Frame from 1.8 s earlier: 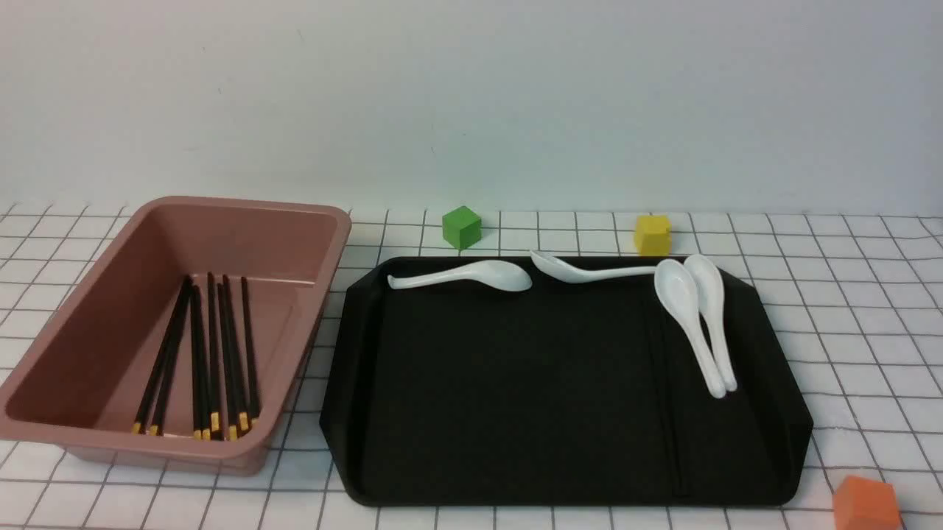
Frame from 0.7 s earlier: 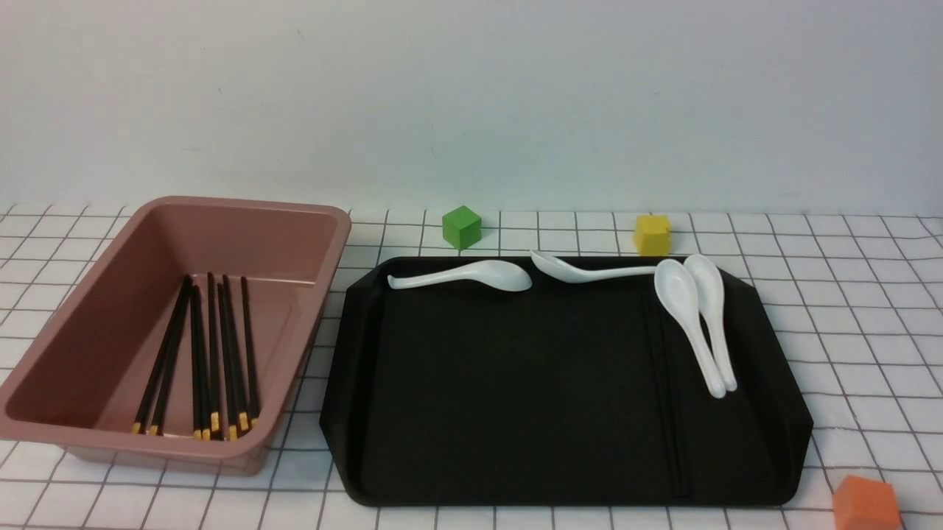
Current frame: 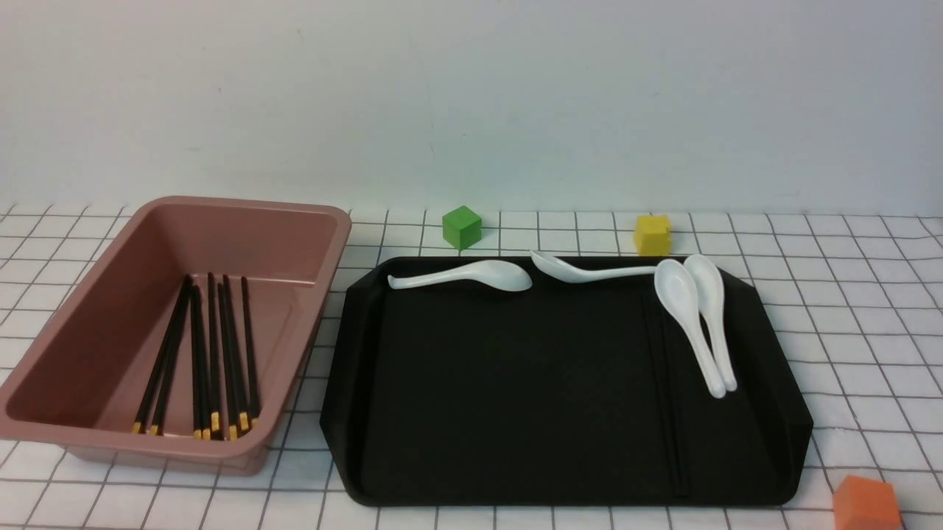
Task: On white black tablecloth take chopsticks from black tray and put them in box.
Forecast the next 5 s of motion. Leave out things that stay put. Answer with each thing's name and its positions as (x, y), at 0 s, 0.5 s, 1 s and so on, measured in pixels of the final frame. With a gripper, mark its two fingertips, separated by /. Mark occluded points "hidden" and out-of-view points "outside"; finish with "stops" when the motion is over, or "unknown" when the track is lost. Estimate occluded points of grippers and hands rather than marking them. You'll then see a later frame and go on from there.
black chopstick: (663, 395) (663, 395) (663, 395) (663, 395) (663, 395) (663, 395) (664, 390) (665, 371) (452, 192) (256, 203) (256, 345)
black chopstick: (670, 395) (670, 395) (670, 395) (670, 395) (670, 395) (670, 395) (670, 390) (670, 371) (457, 192) (262, 202) (292, 295)
robot's right gripper: outside outside outside outside (690, 451)/(693, 451) (660, 448)/(696, 447) (669, 454)/(690, 453) (678, 431)/(692, 430) (472, 279)/(485, 279) (243, 283)/(265, 281) (256, 334)/(286, 329)

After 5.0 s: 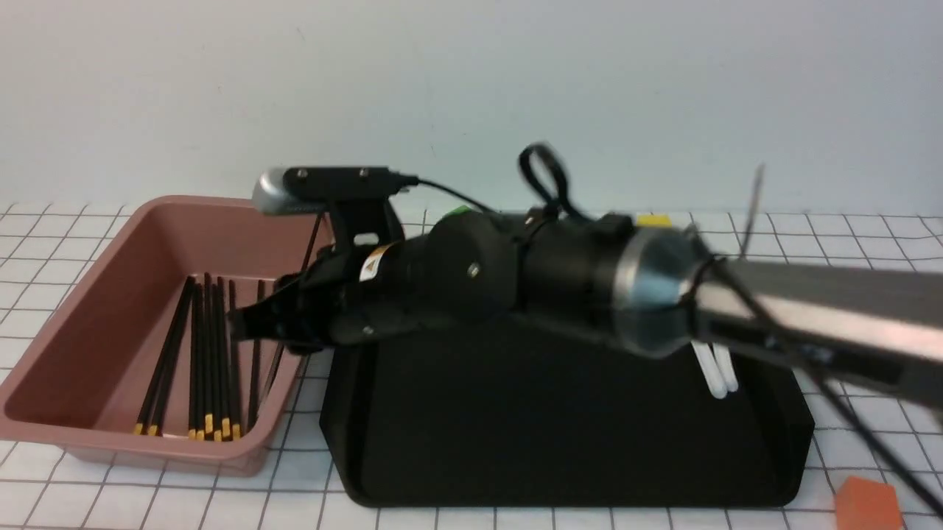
robot's right gripper: (265, 327)/(292, 322) (407, 215)/(407, 215) (644, 214)/(644, 213) (851, 449)/(853, 448) (851, 471)/(853, 469) (844, 480)/(847, 477) (813, 524)/(818, 517) (884, 521)/(891, 514) outside outside outside

